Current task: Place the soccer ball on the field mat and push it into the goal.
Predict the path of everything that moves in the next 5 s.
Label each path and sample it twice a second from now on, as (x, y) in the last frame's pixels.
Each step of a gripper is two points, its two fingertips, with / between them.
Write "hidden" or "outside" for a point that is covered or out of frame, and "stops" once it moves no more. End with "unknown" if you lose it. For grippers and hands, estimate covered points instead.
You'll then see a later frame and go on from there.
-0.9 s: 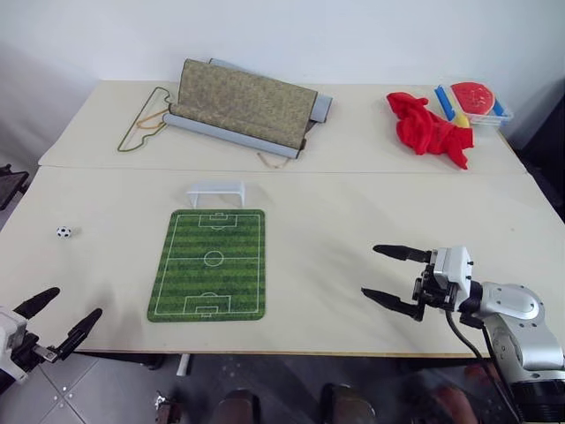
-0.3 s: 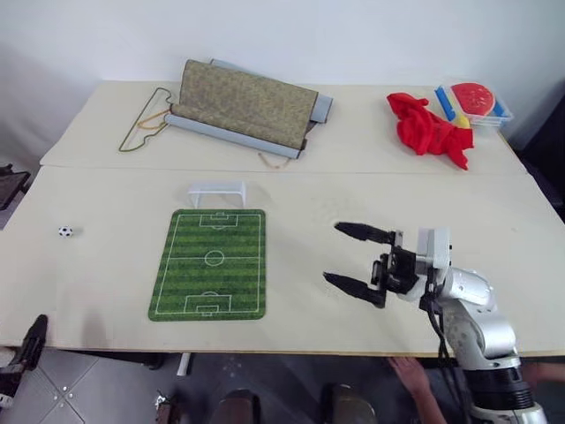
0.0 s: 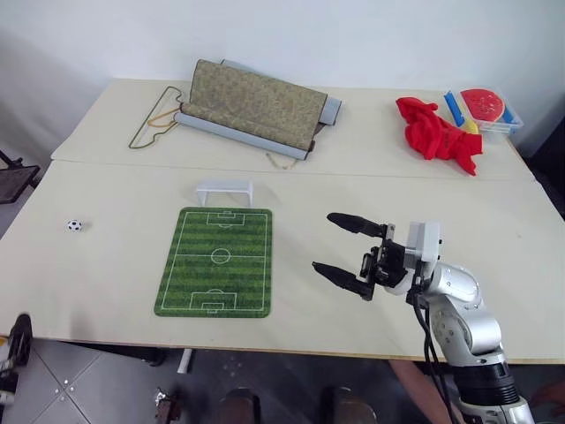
small soccer ball: (74, 226) (63, 232) (49, 239) (83, 226) (132, 230) (171, 264) (209, 298) (213, 295) (215, 294) (209, 297) (213, 295)
left gripper: (0, 316)/(25, 314) (3, 231)/(41, 219) (39, 233)/(83, 225) (84, 218)/(108, 220) (144, 221)/(150, 232) (183, 256)/(186, 269) (222, 291)/(222, 307) (224, 284)/(223, 310) (215, 283)/(215, 316) (175, 313)/(177, 336) (195, 334)/(197, 340)
right gripper: (327, 216)/(313, 263) (327, 223)/(313, 270) (330, 224)/(314, 270) (342, 231)/(331, 280) (350, 250)/(348, 307) (350, 255)/(348, 312) (350, 261)/(348, 316) (348, 256)/(344, 311) (348, 254)/(343, 308) (349, 252)/(347, 306) (344, 261)/(346, 317)

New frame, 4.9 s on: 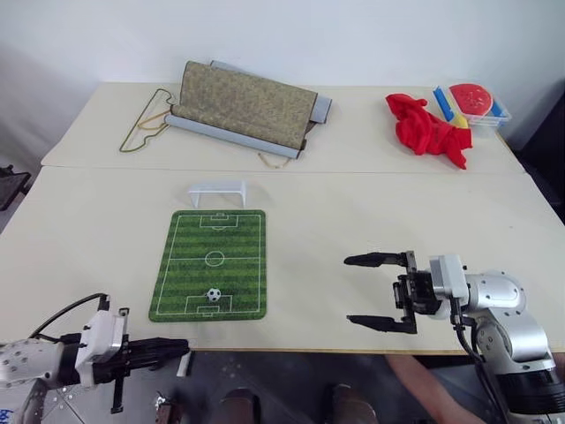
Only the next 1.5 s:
small soccer ball: (214, 295) (212, 296) (204, 221) (208, 192)
left gripper: (188, 342)/(190, 349) (223, 300)/(225, 306) (222, 231)/(224, 235) (99, 254)/(103, 258)
right gripper: (344, 261)/(346, 317) (344, 261)/(343, 315) (346, 223)/(324, 264) (346, 213)/(323, 254)

